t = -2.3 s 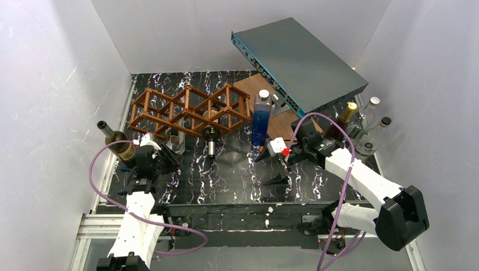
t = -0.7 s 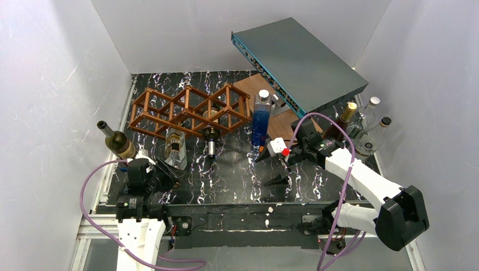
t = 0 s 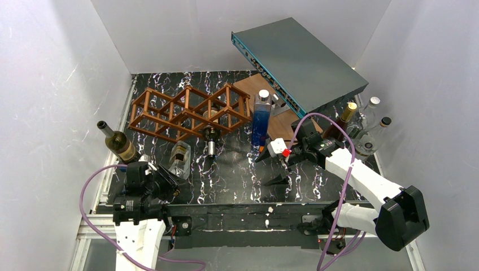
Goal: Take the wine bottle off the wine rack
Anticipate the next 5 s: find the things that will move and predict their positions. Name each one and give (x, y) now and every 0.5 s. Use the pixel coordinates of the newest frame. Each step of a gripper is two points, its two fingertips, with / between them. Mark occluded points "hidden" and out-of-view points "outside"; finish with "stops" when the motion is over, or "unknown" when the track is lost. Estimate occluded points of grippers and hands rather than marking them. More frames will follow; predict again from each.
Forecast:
clear glass bottle: (179, 164) (188, 170) (198, 176) (206, 178) (212, 172) (223, 165) (227, 167) (227, 169) (227, 171) stops
left gripper: (172, 188)/(179, 187) (178, 186)/(183, 188) (184, 183)/(187, 189) (190, 179)/(191, 186) (199, 167)/(197, 175) (212, 156)/(208, 162) (219, 156)/(213, 162) (217, 156)/(209, 165) (215, 156)/(206, 168) (212, 156)/(201, 172) (202, 165)/(187, 182)
right gripper: (254, 160)/(263, 184) (255, 161)/(264, 185) (255, 162)/(265, 185) (255, 162)/(266, 186) (255, 162)/(266, 186) (255, 162)/(266, 186) (256, 162)/(266, 185) (259, 159)/(268, 183) (262, 156)/(270, 181) (262, 152)/(269, 179) (233, 150)/(236, 172)

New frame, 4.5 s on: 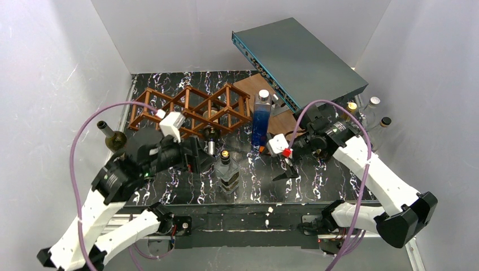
clear glass bottle: (228, 174) (228, 174) (228, 174) (235, 174) (265, 162) (294, 156) (315, 156) (321, 156) stops
left gripper: (213, 156)/(202, 171) (203, 164)/(188, 181) (201, 166)/(185, 183) (201, 166)/(185, 183) (202, 165)/(187, 183) (205, 164)/(189, 183) (209, 163)/(192, 182) (210, 165)/(193, 183) stops
right gripper: (264, 153)/(272, 180) (236, 150)/(239, 173) (225, 154)/(227, 166) (232, 155)/(234, 163) (266, 143)/(267, 152) (294, 136)/(296, 144) (311, 133)/(313, 142) (317, 132)/(319, 141) (320, 132)/(323, 141) (321, 133)/(325, 142) (316, 128)/(326, 149)

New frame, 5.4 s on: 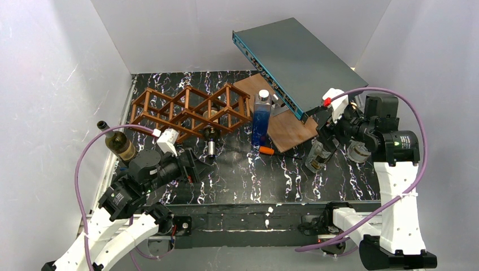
dark wine bottle with brown label: (212, 130) (212, 130) (212, 130) (212, 130) (212, 130) (212, 130) (212, 130) (211, 130) (207, 137) (204, 145) (204, 151)
left gripper: (214, 166)/(197, 183) (213, 159)/(204, 174) (208, 147)/(214, 160) (207, 146)/(217, 152) (208, 147)/(218, 148) (209, 146)/(217, 148) (209, 146)/(216, 147) (207, 147)/(214, 149) (201, 159)/(209, 161) (196, 172)/(203, 174) (193, 179)/(200, 181)
right gripper: (305, 115)/(325, 150) (304, 123)/(313, 154) (300, 139)/(298, 165) (299, 141)/(296, 166) stops

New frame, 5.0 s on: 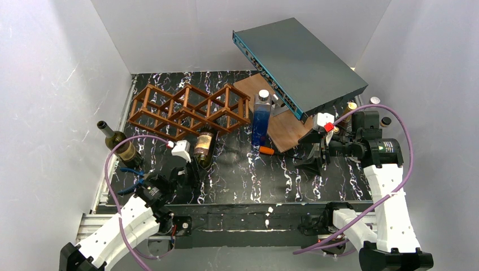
dark wine bottle with brown label: (204, 150) (205, 155) (210, 158) (220, 162) (231, 166) (236, 173) (239, 173) (241, 173) (245, 174) (250, 175) (254, 175)
left gripper: (193, 179)/(201, 180) (189, 184)/(197, 186) (191, 186)/(198, 190) (201, 181)/(206, 187) (212, 176)/(216, 184) (221, 176)/(223, 185) (227, 172)/(228, 182) (230, 169)/(228, 182) (229, 166)/(227, 182) (219, 166)/(223, 182) (213, 164)/(223, 181)
right gripper: (298, 141)/(294, 166) (298, 141)/(294, 166) (297, 141)/(295, 166) (282, 146)/(283, 172) (266, 151)/(271, 177) (241, 159)/(251, 179) (237, 164)/(244, 186) (241, 164)/(249, 185) (246, 164)/(254, 185) (250, 165)/(257, 186) (253, 166)/(259, 186)

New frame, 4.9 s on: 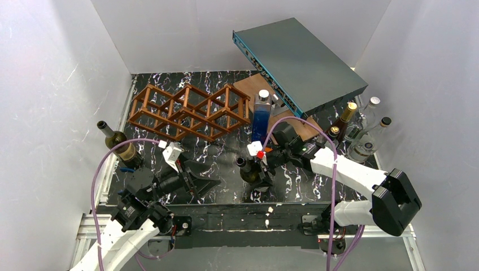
dark wine bottle with brown label: (254, 175) (254, 174) (254, 174) (254, 174) (252, 173) (244, 163) (233, 151) (231, 147) stops
left gripper: (211, 166)/(221, 182) (223, 156)/(233, 178) (243, 153)/(249, 180) (245, 154)/(253, 170) (244, 156)/(248, 165) (239, 145)/(240, 153) (232, 131)/(232, 140) (232, 127)/(230, 136) (226, 126)/(228, 146) (219, 141)/(214, 163) (205, 154)/(195, 174)
right gripper: (253, 166)/(259, 186) (254, 166)/(259, 186) (254, 165)/(260, 186) (254, 165)/(260, 186) (252, 163)/(258, 186) (251, 162)/(257, 185) (250, 161)/(257, 184) (250, 162)/(258, 185) (256, 165)/(265, 188) (271, 158)/(276, 185) (284, 140)/(280, 165)

